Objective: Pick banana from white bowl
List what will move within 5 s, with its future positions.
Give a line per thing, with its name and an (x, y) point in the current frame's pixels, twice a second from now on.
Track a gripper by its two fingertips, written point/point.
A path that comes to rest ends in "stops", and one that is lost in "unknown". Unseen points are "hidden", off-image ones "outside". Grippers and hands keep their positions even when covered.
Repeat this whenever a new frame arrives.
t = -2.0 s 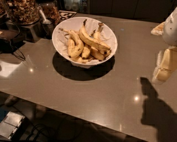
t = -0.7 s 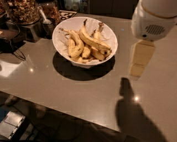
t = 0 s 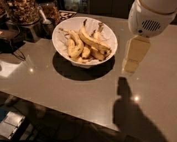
spotted yellow banana: (92, 40) (92, 40) (92, 40) (92, 40) (92, 40) (92, 40) (92, 40) (92, 41) (91, 42) (90, 43) (89, 43)
robot gripper: (126, 74)/(133, 33) (106, 63)/(115, 27) (92, 54)/(102, 24) (88, 49)/(99, 26) (88, 45)/(100, 27) (89, 46)/(100, 29) (89, 49)/(99, 35) (89, 51)/(98, 38) (89, 51)/(97, 40) (90, 51)/(96, 43) (90, 50)/(96, 44)

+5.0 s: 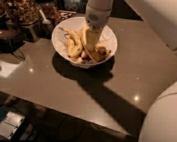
spotted yellow banana: (89, 43) (88, 42) (88, 42) (89, 43) (89, 43) (94, 45) stops
robot gripper: (90, 50)/(96, 44) (90, 49)/(96, 43) (89, 50)/(96, 42) (89, 51)/(97, 41) (88, 52)/(98, 40) (82, 53)/(102, 33) (81, 51)/(104, 31) (85, 46)/(108, 29) (90, 44)/(107, 33) (86, 45)/(104, 33) (87, 43)/(105, 33)

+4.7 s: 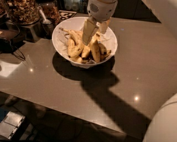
spotted yellow banana: (94, 45) (94, 45) (94, 45) (94, 45) (94, 45) (94, 45) (94, 44) (95, 42) (98, 38) (101, 33) (104, 30)
robot gripper: (85, 45)/(103, 33) (87, 42)/(106, 32) (89, 40)/(109, 31) (87, 43)/(107, 35) (87, 45)/(105, 38) (87, 47)/(102, 40) (88, 46)/(99, 40) (89, 44)/(98, 39) (92, 40)/(100, 34) (95, 35)/(103, 29) (98, 32)/(106, 27)

